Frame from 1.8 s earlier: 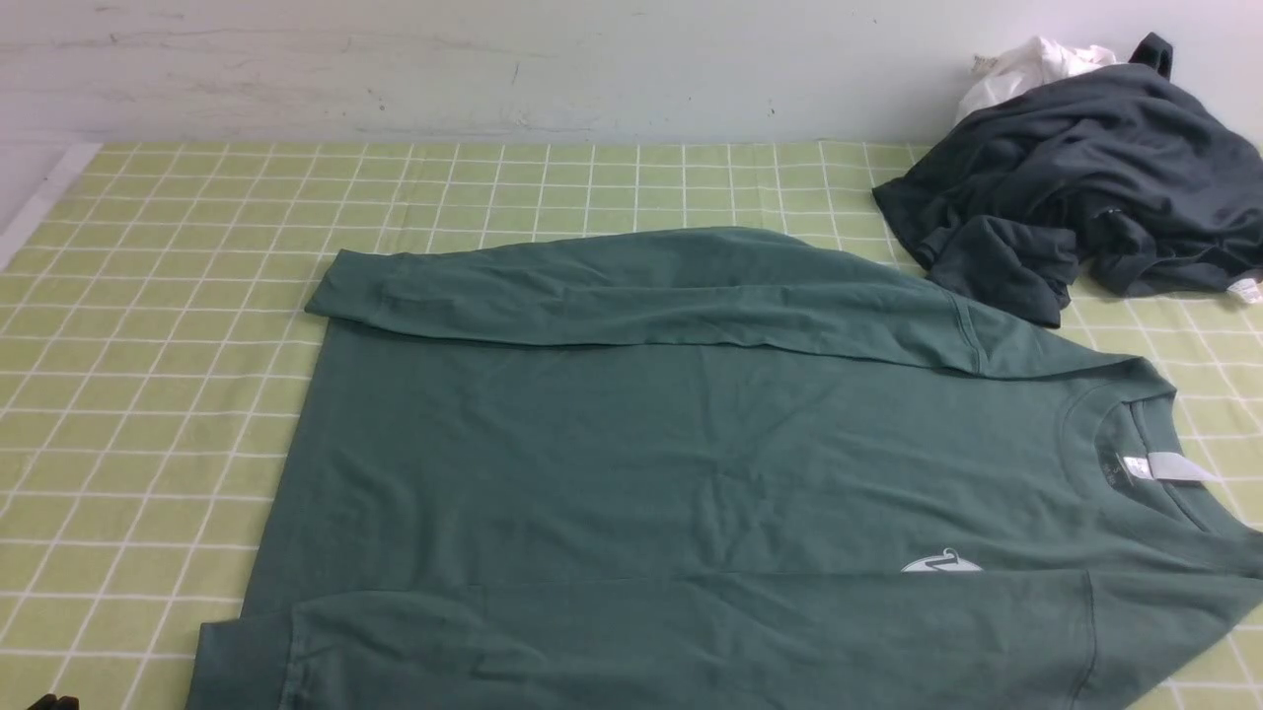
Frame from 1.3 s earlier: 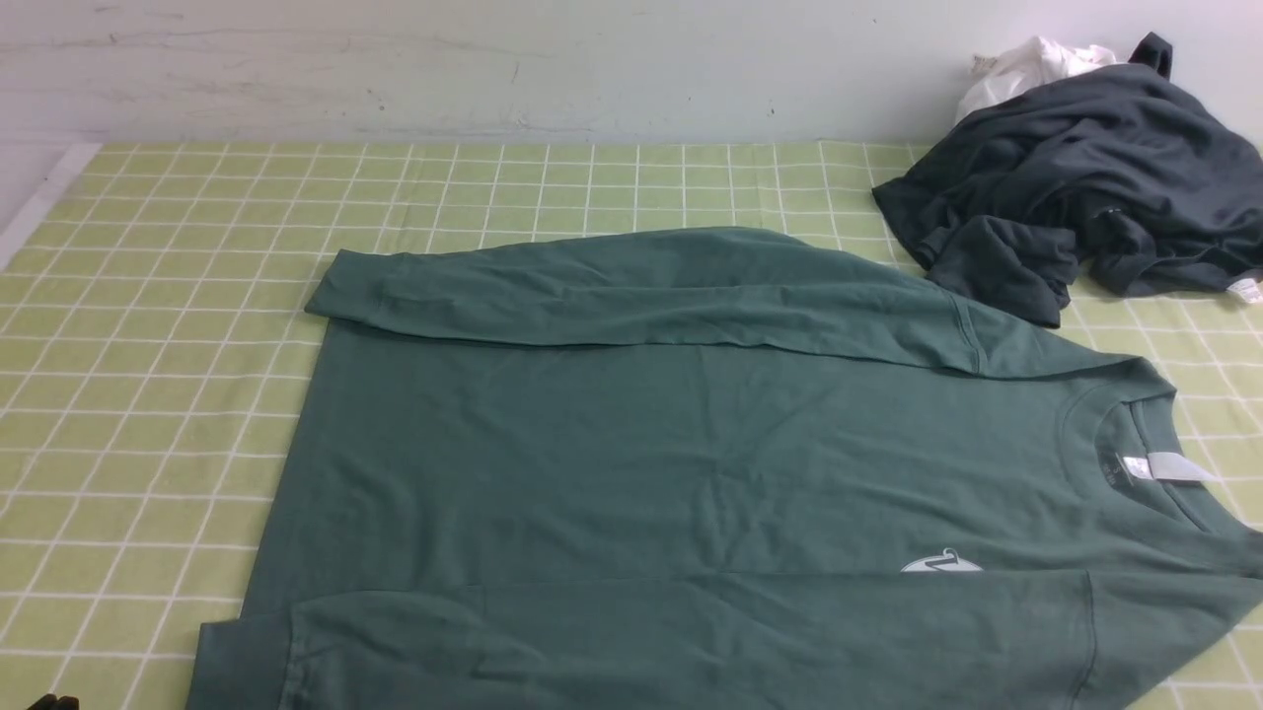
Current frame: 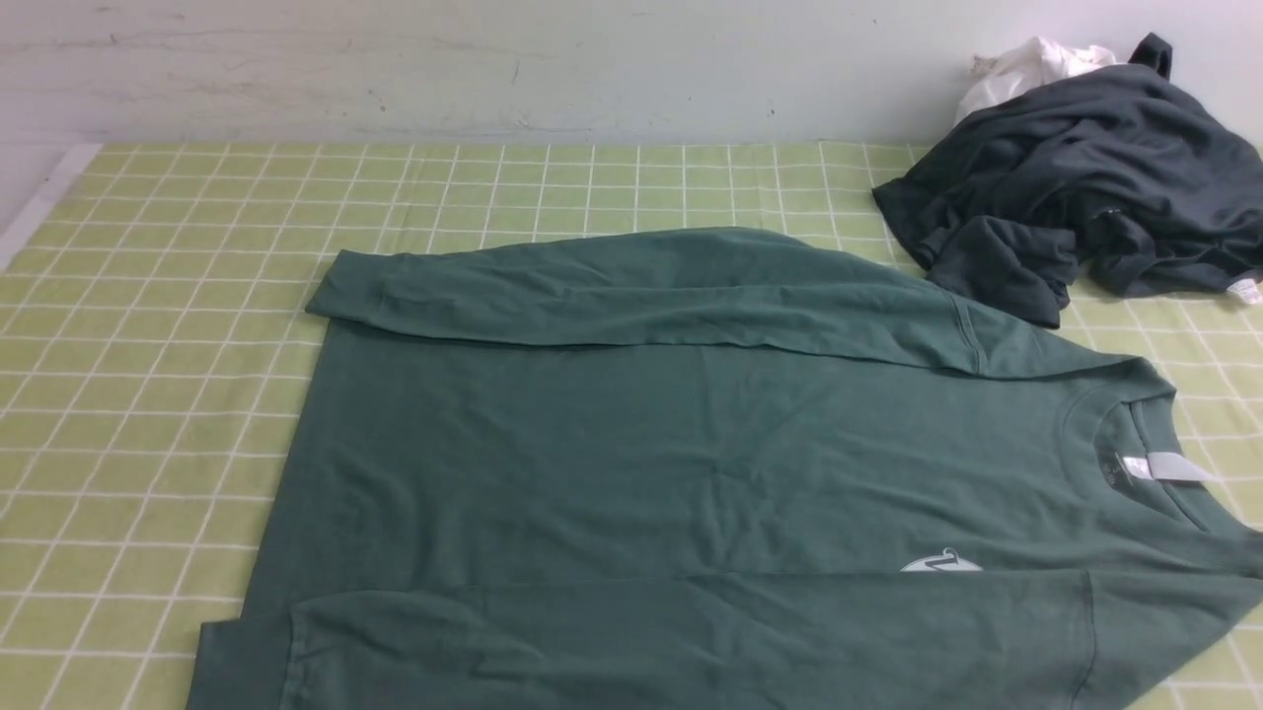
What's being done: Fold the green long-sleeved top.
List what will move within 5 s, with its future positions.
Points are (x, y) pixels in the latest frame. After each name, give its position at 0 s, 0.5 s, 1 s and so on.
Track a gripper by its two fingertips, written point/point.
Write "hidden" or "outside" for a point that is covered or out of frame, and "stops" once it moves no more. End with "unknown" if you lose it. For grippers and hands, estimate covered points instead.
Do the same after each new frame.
robot's left gripper: outside (193, 573)/(193, 573) (194, 640)/(256, 631) (214, 645)/(273, 634) (243, 536)/(251, 536) (243, 604)/(250, 605) (222, 558)/(260, 562) (197, 590)/(251, 593) (249, 587)/(252, 587) (318, 263)/(320, 263) (341, 288)/(375, 294)
robot's right gripper: outside (1118, 560)/(1118, 560) (1004, 563)/(1004, 563) (982, 557)/(982, 557) (980, 560)/(980, 560) (980, 562)/(980, 561) (977, 577)/(977, 576) (977, 590)/(978, 589) (972, 589)/(972, 588) (971, 584)/(972, 584) (972, 561)/(972, 561)

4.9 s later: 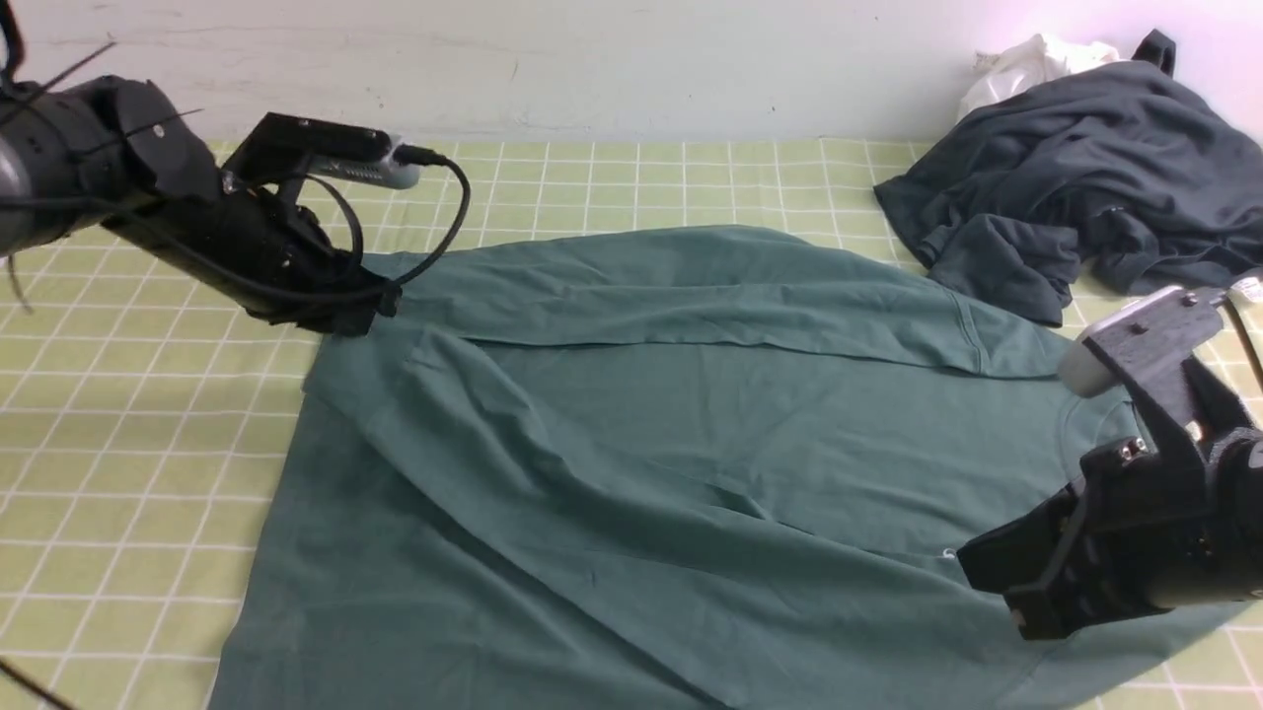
robot's left gripper: (352, 316)/(371, 320) (315, 280)/(372, 277) (341, 254)/(345, 254) (301, 417)/(305, 418) (216, 616)/(255, 629) outside outside outside outside outside outside
robot's right gripper: (972, 565)/(972, 565) (963, 571)/(964, 570) (960, 579)/(961, 578) (958, 600)/(959, 600) (959, 615)/(959, 615) (957, 621)/(958, 621) (949, 627)/(950, 627) (950, 643)/(951, 643) (978, 625)/(979, 624) (1026, 572)/(1026, 571) (1024, 549)/(1024, 548)

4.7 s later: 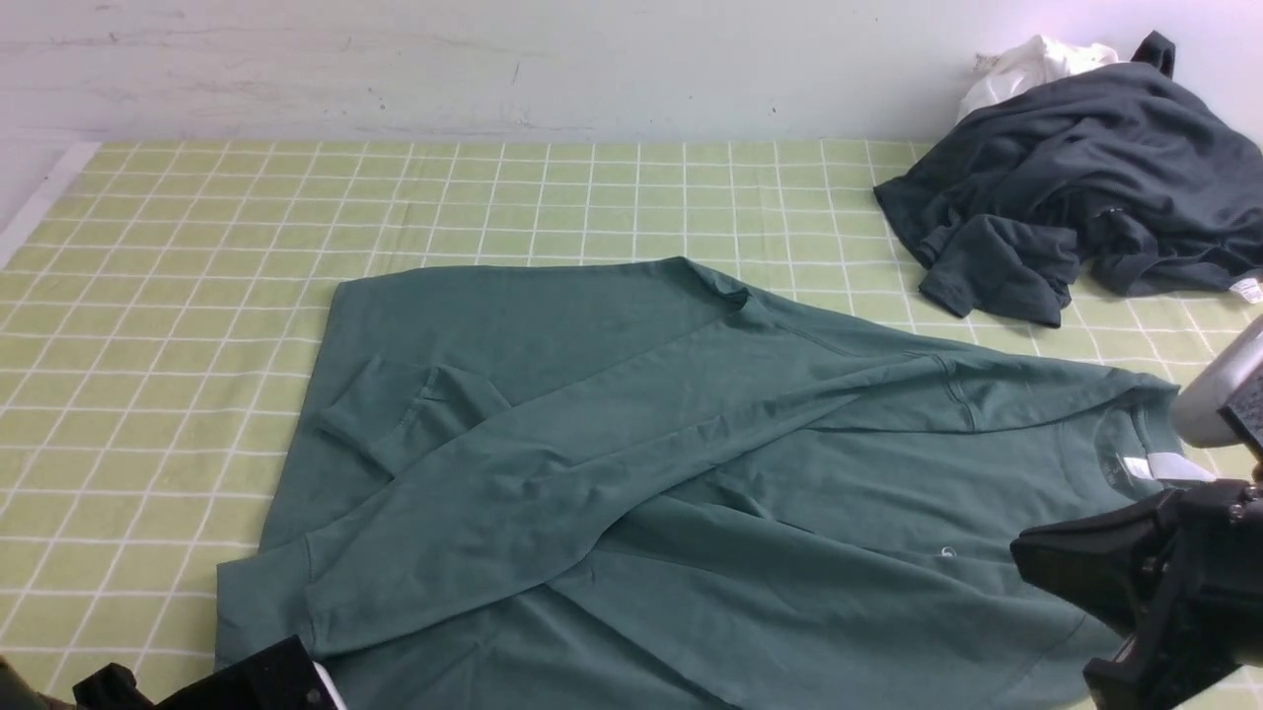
green long-sleeved top: (703, 511) (703, 511) (703, 511) (703, 511) (703, 511) (696, 489) (657, 411) (660, 359) (683, 365) stops
robot's left gripper: outside outside outside outside outside (213, 695)/(214, 696) (217, 287)/(219, 287) (322, 201)/(324, 202) (282, 163)/(328, 181) outside (31, 309)/(31, 309)
robot's right gripper: (1025, 555)/(1026, 554) (1022, 548)/(1023, 548) (1010, 587)/(1011, 586) (1098, 686)/(1106, 628) (1078, 700)/(1077, 664) (1110, 664)/(1110, 662) (971, 349)/(972, 347) (905, 275)/(905, 274) (944, 239)/(973, 212) (1135, 389)/(1205, 395) (1114, 428)/(1145, 435)

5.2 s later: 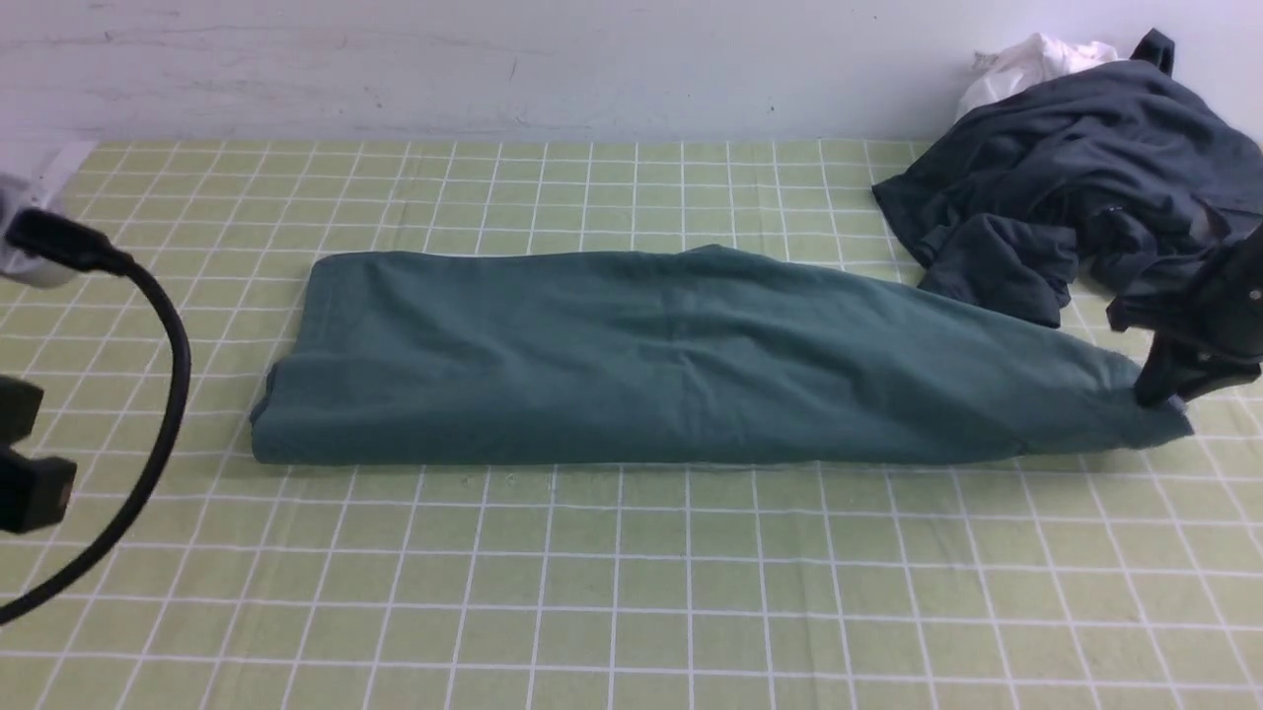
green long-sleeved top: (683, 365) (687, 345) (648, 337) (608, 365) (598, 373) stops
robot's left gripper: (13, 405)/(13, 405) (128, 451)/(128, 451) (149, 449)/(149, 449) (167, 454)/(167, 454) (47, 404)/(47, 404) (63, 463)/(63, 463) (63, 465)/(63, 465) (64, 465)/(64, 465) (64, 465)/(64, 465) (64, 465)/(64, 465) (69, 555)/(69, 555)
robot's right gripper: (1147, 404)/(1156, 406) (1006, 61)/(1014, 64) (428, 224)/(437, 222) (402, 230)/(444, 220) outside outside outside outside outside stops

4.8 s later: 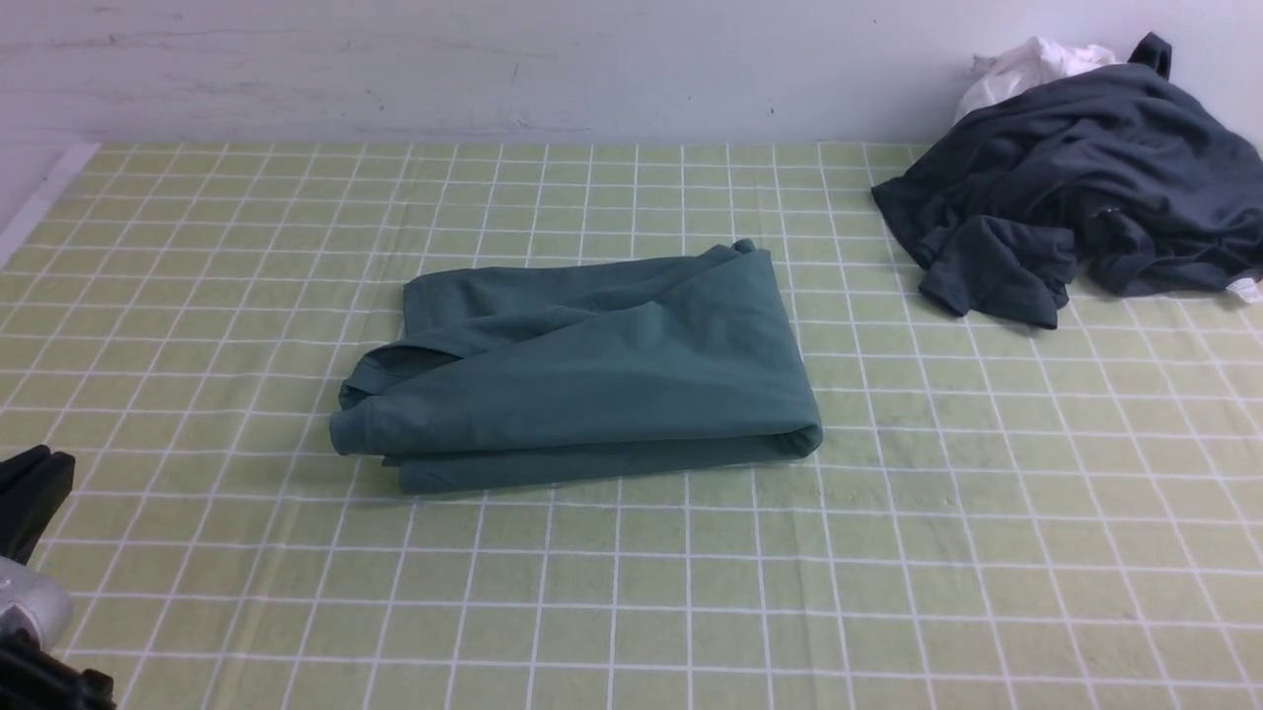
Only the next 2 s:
robot's left gripper: (63, 470)/(63, 470) (78, 702)/(78, 702) outside stops

